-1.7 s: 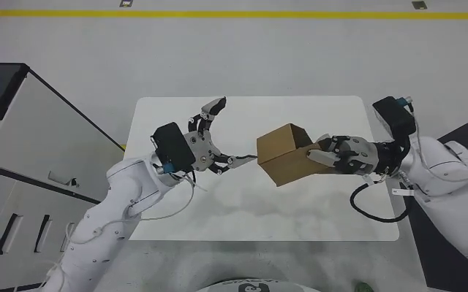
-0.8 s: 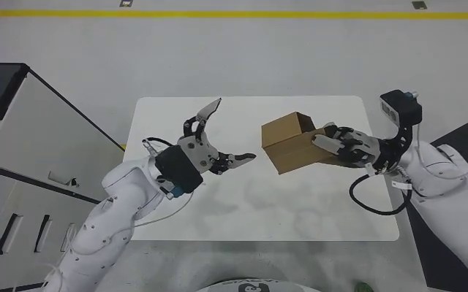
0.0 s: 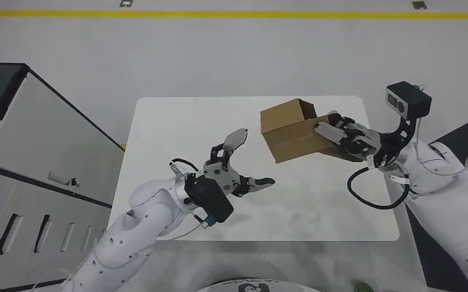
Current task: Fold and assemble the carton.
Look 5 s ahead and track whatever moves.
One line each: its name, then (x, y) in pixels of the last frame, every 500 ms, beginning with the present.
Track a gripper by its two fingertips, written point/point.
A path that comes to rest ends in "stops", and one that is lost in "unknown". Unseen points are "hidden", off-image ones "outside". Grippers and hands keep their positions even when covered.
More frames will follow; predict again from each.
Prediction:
brown cardboard carton: (296, 132) (291, 135) (290, 137) (290, 138) (290, 137) (288, 133) (288, 135) (288, 137) (288, 139) (286, 141) (285, 142)
robot's left gripper: (245, 129)/(275, 186) (250, 119)/(283, 173) (253, 120)/(285, 171) (262, 126)/(284, 162) (261, 124)/(283, 160) (255, 121)/(278, 157) (254, 121)/(277, 157) (254, 124)/(277, 160) (259, 127)/(281, 163) (260, 128)/(282, 165) (261, 130)/(283, 166)
robot's right gripper: (313, 124)/(313, 124) (307, 127)/(307, 127) (303, 130)/(303, 129) (303, 129)/(303, 129) (316, 135)/(305, 116) (350, 153)/(328, 105) (323, 127)/(322, 125) (312, 124)/(312, 124) (302, 131)/(302, 130) (292, 135)/(292, 134) (289, 141)/(289, 141)

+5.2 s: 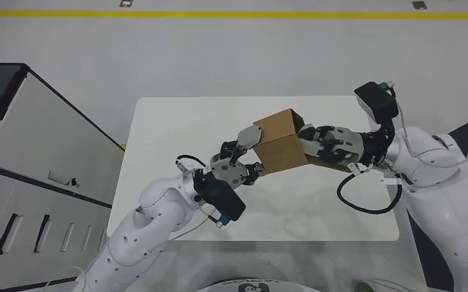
brown cardboard carton: (285, 143) (286, 139) (287, 143) (287, 146) (286, 146) (280, 137) (275, 129) (272, 129) (271, 132) (270, 126) (276, 123)
robot's left gripper: (261, 129)/(282, 166) (256, 127)/(279, 163) (257, 129)/(281, 167) (259, 132)/(281, 169) (260, 135)/(282, 173) (246, 124)/(273, 161) (239, 117)/(271, 154) (234, 120)/(269, 156) (234, 125)/(269, 159) (225, 119)/(269, 151) (234, 118)/(275, 149)
robot's right gripper: (289, 142)/(289, 141) (314, 122)/(314, 122) (313, 114)/(312, 113) (293, 125)/(293, 125) (289, 126)/(289, 126) (338, 110)/(333, 102) (394, 111)/(363, 101) (413, 106)/(356, 109) (400, 111)/(340, 129) (381, 114)/(320, 139) (348, 118)/(309, 134)

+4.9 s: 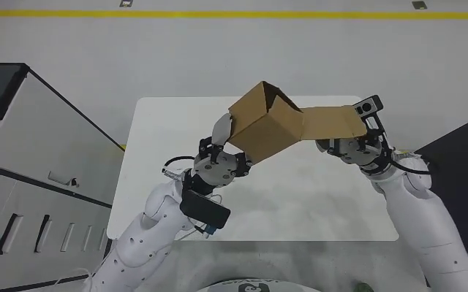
brown cardboard carton: (275, 123) (279, 123) (282, 124) (286, 125) (273, 115) (263, 108) (268, 113) (269, 116) (270, 118) (270, 119) (271, 121)
robot's left gripper: (232, 119)/(274, 149) (236, 116)/(276, 146) (242, 118)/(278, 146) (247, 123)/(278, 149) (250, 125)/(278, 150) (216, 104)/(261, 131) (225, 112)/(268, 139) (226, 113)/(268, 140) (228, 116)/(270, 143) (228, 118)/(269, 144) (230, 120)/(270, 146)
robot's right gripper: (346, 119)/(310, 135) (355, 114)/(311, 130) (359, 108)/(314, 125) (353, 106)/(311, 124) (357, 103)/(311, 123) (370, 105)/(317, 125) (358, 103)/(310, 124) (351, 102)/(305, 123) (341, 104)/(303, 122) (337, 108)/(308, 121) (339, 112)/(313, 123)

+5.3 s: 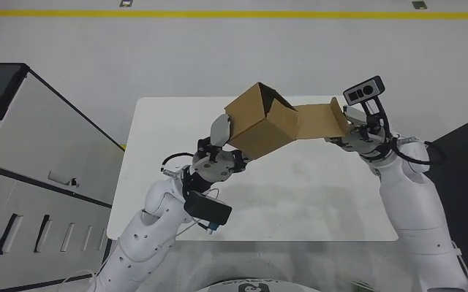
brown cardboard carton: (271, 122) (273, 124) (277, 128) (281, 137) (279, 147) (277, 151) stops
robot's left gripper: (230, 120)/(270, 146) (231, 123)/(270, 149) (236, 127)/(272, 151) (251, 142)/(274, 160) (256, 152)/(274, 169) (259, 153)/(272, 171) (261, 155)/(270, 171) stops
robot's right gripper: (341, 112)/(316, 122) (345, 113)/(322, 121) (335, 115)/(322, 120) (327, 121)/(315, 127) (316, 134)/(306, 139) (306, 137)/(299, 142) (305, 138)/(296, 145) (303, 141)/(297, 147) (299, 143)/(295, 147) (297, 143)/(294, 147) (295, 144)/(292, 148)

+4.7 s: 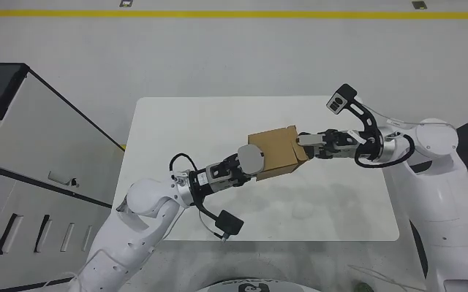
robot's right gripper: (295, 144)/(293, 148) (294, 145)/(292, 149) (293, 148)/(291, 151) (296, 145)/(292, 150) (296, 146)/(296, 147) (290, 148)/(290, 148) (293, 138)/(293, 138) (293, 133)/(292, 133) (289, 141)/(289, 141) (288, 144)/(288, 144) (285, 146)/(285, 146)

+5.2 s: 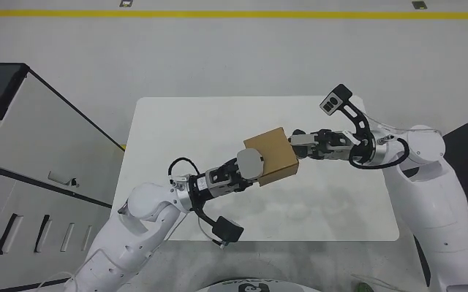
brown cardboard carton: (271, 157) (269, 151) (266, 142) (263, 133) (267, 130) (273, 131) stops
robot's left gripper: (262, 159)/(269, 175) (256, 153)/(270, 172) (252, 146)/(271, 168) (241, 127)/(272, 155) (240, 121)/(275, 152) (249, 126)/(283, 157) (248, 126)/(283, 155) (249, 126)/(284, 154) (251, 127)/(285, 154) (250, 127)/(285, 154) (236, 123)/(285, 159)
robot's right gripper: (287, 144)/(287, 144) (306, 124)/(294, 134) (341, 112)/(299, 134) (344, 159)/(305, 132) (332, 162)/(304, 121) (319, 159)/(292, 119) (311, 161)/(283, 121) (310, 159)/(279, 119) (307, 151)/(280, 116) (295, 140)/(278, 118) (299, 137)/(281, 117)

